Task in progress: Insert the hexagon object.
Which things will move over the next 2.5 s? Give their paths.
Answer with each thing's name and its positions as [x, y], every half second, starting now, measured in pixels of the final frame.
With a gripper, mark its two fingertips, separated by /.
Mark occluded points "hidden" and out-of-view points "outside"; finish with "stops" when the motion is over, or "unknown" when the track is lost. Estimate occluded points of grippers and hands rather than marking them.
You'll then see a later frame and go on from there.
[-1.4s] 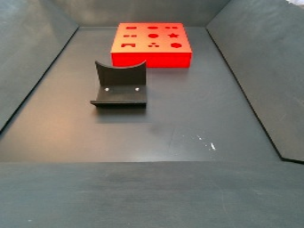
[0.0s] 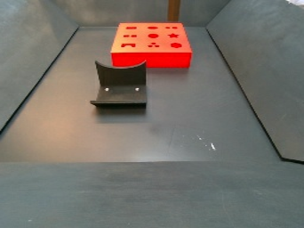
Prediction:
brown hexagonal peg: [174, 1] [168, 12] [176, 17] [178, 24] [178, 33] [178, 37]
robot gripper: outside [162, 5]/[175, 3] [170, 11]/[182, 9] [172, 19]/[184, 17] [173, 28]/[185, 26] [174, 33]/[185, 30]

